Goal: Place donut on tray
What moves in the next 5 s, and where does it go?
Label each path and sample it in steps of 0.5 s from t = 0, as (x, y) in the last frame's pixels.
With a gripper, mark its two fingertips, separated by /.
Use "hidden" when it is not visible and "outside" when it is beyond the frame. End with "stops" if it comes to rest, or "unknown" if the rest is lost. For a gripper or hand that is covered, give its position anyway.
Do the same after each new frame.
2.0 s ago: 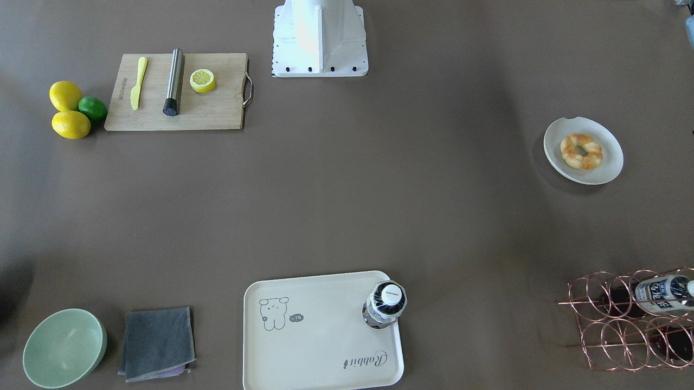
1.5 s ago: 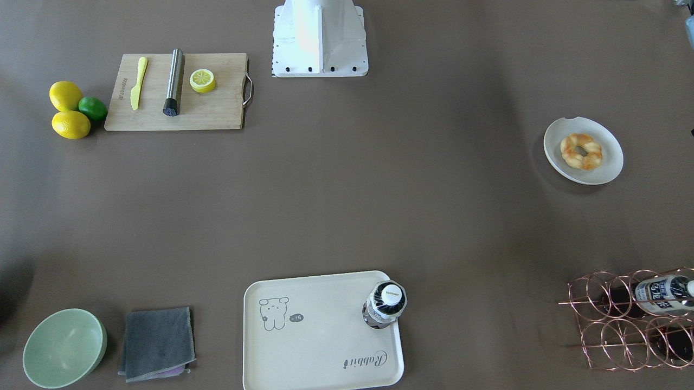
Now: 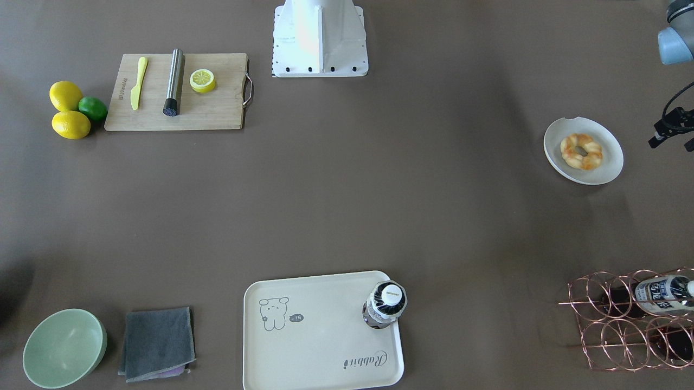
white plate: (583, 151) (582, 153) (581, 156) (578, 158) (531, 150) (484, 142) (436, 135) (378, 132) (327, 128) (311, 125) (295, 121)
golden twisted donut: (581, 152) (580, 153) (578, 155) (575, 156) (530, 149) (485, 143) (439, 136) (383, 133) (335, 129) (319, 126) (304, 122)
robot's left gripper: (685, 149)/(652, 146) (655, 160)/(628, 157) (628, 162)/(608, 160) (615, 161)/(614, 161) (593, 158)/(592, 158) (551, 159)/(550, 159) (474, 145)/(473, 145) (412, 139)/(411, 139) (371, 132)/(370, 132) (351, 127)/(349, 127) (342, 123)/(340, 123)
robot's right gripper: outside outside (4, 198)/outside (3, 196)/outside (7, 197)/outside (46, 195)/(4, 202) (98, 185)/(56, 194) (157, 170)/(117, 180) (210, 143)/(170, 152) (237, 128)/(199, 138) (252, 121)/(216, 131)

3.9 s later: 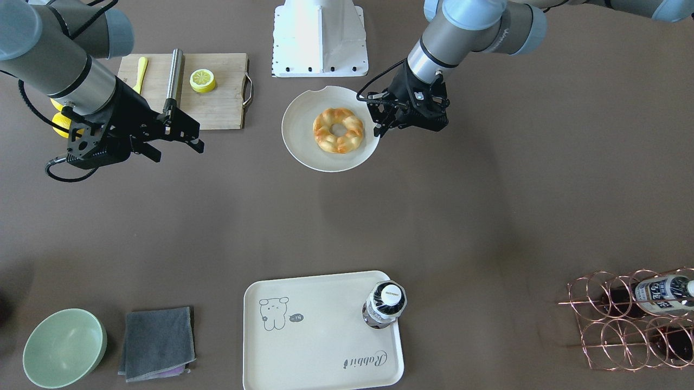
white plate: (331, 129) (315, 125) (298, 122) (287, 119) (288, 119) (288, 118) (289, 135) (290, 184) (291, 232) (295, 278) (301, 320)
golden twisted donut: (338, 130) (323, 126) (307, 123) (296, 120) (297, 120) (297, 119) (298, 136) (299, 185) (301, 233) (304, 280) (311, 324)
robot's left gripper: (378, 134)/(377, 134) (353, 128)/(352, 128) (343, 124)/(341, 123) (338, 121)/(336, 121) (338, 123)/(337, 122) (338, 121)/(335, 121) (354, 123)/(324, 118) (383, 116)/(343, 110) (415, 110)/(376, 105) (436, 113)/(398, 110) (452, 103)/(413, 103)
robot's right gripper: (202, 149)/(163, 158) (233, 130)/(195, 140) (250, 122)/(214, 132) (254, 118)/(221, 128) (243, 120)/(240, 121) (243, 120)/(241, 120) (244, 119)/(242, 119) (239, 131)/(238, 132) (249, 191)/(247, 191) (256, 255)/(255, 254) (279, 280)/(278, 279)

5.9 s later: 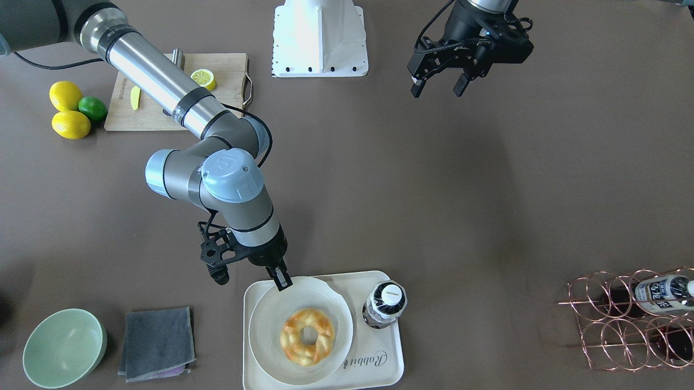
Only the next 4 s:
robot's left gripper: (455, 95)/(416, 95) (454, 94)/(415, 95) (474, 100)/(433, 102) (556, 118)/(510, 118) (639, 139)/(592, 134) outside/(670, 124) outside outside outside
robot's right gripper: (286, 287)/(285, 285) (288, 297)/(280, 281) (264, 288)/(240, 262) (161, 251)/(127, 238) (68, 207)/(27, 203) outside outside outside outside

